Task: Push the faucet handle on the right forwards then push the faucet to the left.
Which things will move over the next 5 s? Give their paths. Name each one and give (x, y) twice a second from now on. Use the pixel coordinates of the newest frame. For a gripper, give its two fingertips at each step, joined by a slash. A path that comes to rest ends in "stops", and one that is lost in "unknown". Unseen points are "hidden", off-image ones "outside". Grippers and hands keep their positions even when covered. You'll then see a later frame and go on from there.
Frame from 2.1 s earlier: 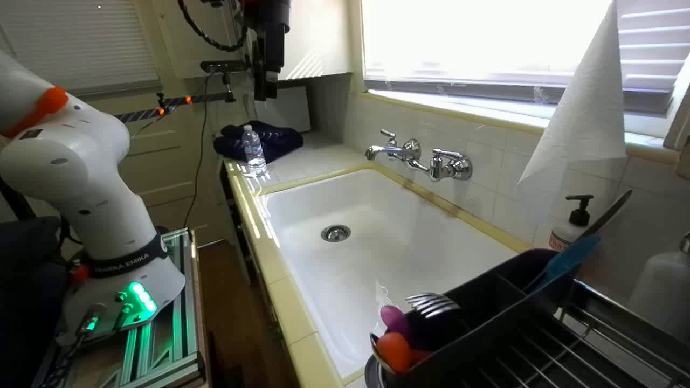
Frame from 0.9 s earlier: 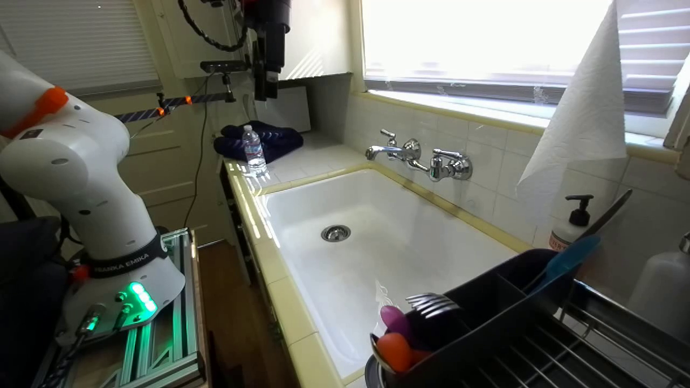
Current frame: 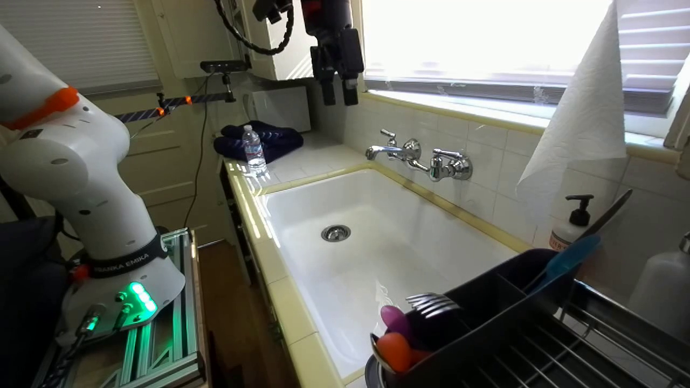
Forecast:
gripper: (351, 106)/(331, 107) (359, 103)/(341, 103) (401, 111)/(383, 104) (425, 123)/(410, 112) (442, 136)/(434, 123) (447, 148)/(443, 133) (451, 158)/(449, 141) (455, 168)/(454, 150) (456, 169)/(456, 154) (457, 166)/(457, 153) (455, 172)/(456, 154)

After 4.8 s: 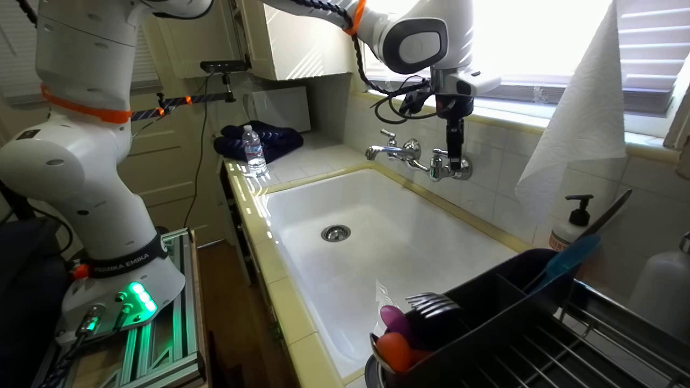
gripper: (456, 170)/(456, 152) (455, 171)/(456, 159) (455, 166)/(456, 160) (454, 166)/(455, 160) (454, 166)/(455, 160) (452, 166)/(454, 160) (452, 166)/(454, 159) (451, 166)/(453, 159) (451, 166)/(452, 158) (435, 165)/(438, 153) (372, 167)/(380, 154)

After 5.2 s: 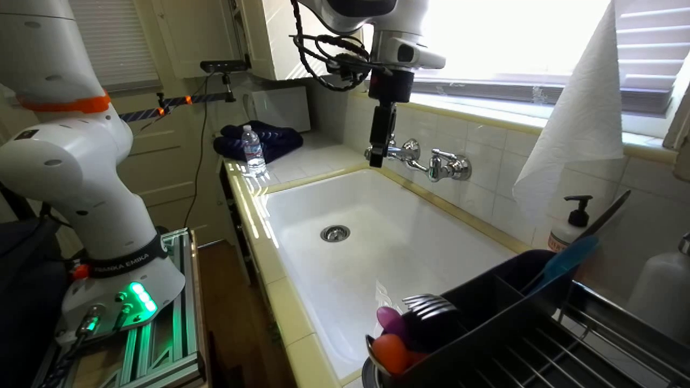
gripper: (376, 167)/(381, 158) (428, 165)/(421, 154) (459, 164)/(447, 148) (470, 164)/(455, 147) (473, 175)/(458, 158) (469, 172)/(453, 156) (460, 167)/(445, 156) (448, 185)/(433, 174) (466, 165)/(450, 153) (473, 166)/(457, 151) (472, 171)/(456, 156)

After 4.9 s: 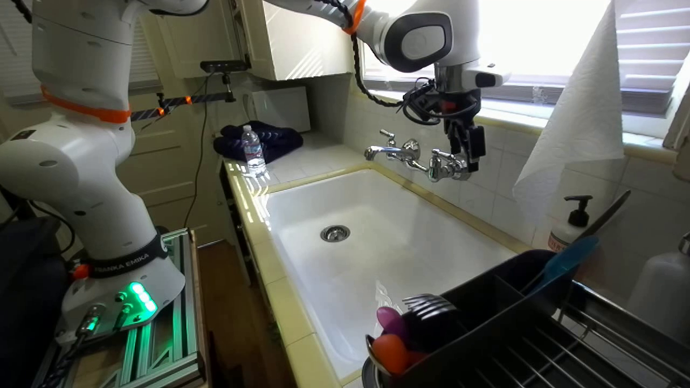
gripper: (472, 171)/(456, 156) (473, 173)/(457, 157) (472, 175)/(456, 159) (466, 177)/(451, 161) (460, 182)/(445, 166) (466, 171)/(449, 159) (451, 142)/(434, 134) (418, 138)/(403, 130) (392, 148)/(375, 141) (386, 155)/(367, 146) (390, 161)/(369, 151)

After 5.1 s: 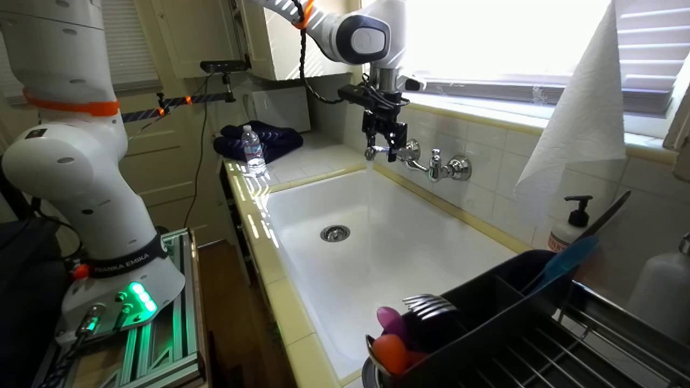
gripper: (391, 162)/(371, 151) (388, 161)/(379, 157) (383, 164)/(381, 164) (382, 164)/(382, 164) (382, 164)/(380, 163) (385, 161)/(373, 155) (382, 158)/(368, 147) (379, 156)/(368, 144) (378, 155)/(373, 142) stops

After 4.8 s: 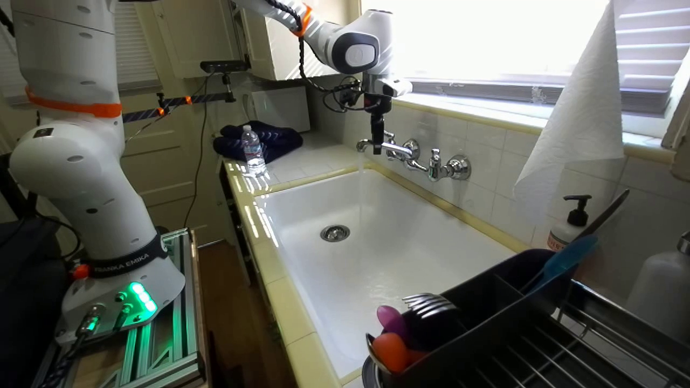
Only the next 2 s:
gripper: (377, 154)/(375, 141) (377, 154)/(375, 141) (378, 152)/(374, 141) (379, 133)/(372, 125) (378, 111)/(369, 106)

